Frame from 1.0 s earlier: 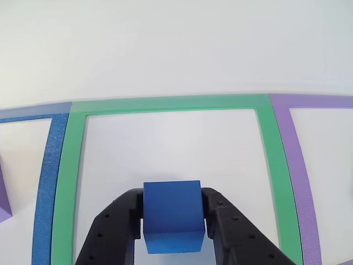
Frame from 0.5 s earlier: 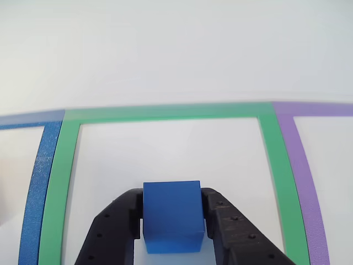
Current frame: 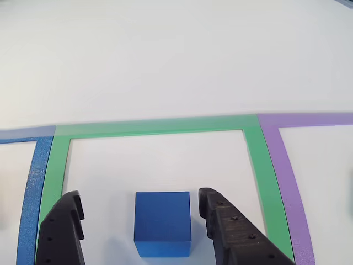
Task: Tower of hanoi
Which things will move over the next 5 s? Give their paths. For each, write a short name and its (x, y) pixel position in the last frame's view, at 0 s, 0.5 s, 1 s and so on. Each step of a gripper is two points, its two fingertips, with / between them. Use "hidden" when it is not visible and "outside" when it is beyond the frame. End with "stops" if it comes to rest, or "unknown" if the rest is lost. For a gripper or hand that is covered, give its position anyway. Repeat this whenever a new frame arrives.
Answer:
small blue cube: (163, 224) (143, 233) (91, 178) (68, 142) hidden hidden hidden hidden hidden hidden hidden
green cube: hidden (319, 208) (233, 142) (161, 110) (126, 147) (113, 168) (123, 177) (143, 194) (158, 199) (159, 192) (161, 191)
black robot gripper: (75, 193)/(203, 190) (118, 193)/(203, 190) (173, 193)/(202, 190) (137, 195)/(203, 190) (44, 200)/(203, 190) (22, 203)/(203, 190) (27, 202)/(203, 190) (41, 198)/(203, 190) (75, 193)/(203, 190) (108, 190)/(205, 190) (115, 190)/(206, 190)

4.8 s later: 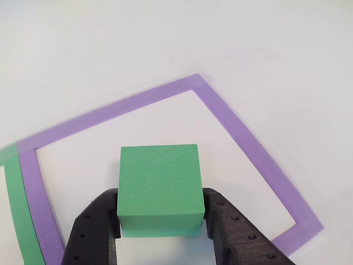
small blue cube: hidden (65, 264) hidden (244, 147) hidden hidden hidden hidden hidden hidden (190, 120)
green cube: (161, 191) (161, 191) (161, 191) (161, 191) (161, 191) (161, 191) (161, 191) (160, 192) (153, 202) (137, 225) (80, 135)
black robot gripper: (115, 190)/(206, 190) (115, 190)/(206, 190) (115, 190)/(206, 190) (115, 190)/(206, 190) (115, 190)/(206, 190) (115, 190)/(207, 190) (114, 190)/(206, 190) (113, 190)/(205, 190) (115, 190)/(204, 190) (122, 190)/(203, 190) (164, 192)/(203, 190)

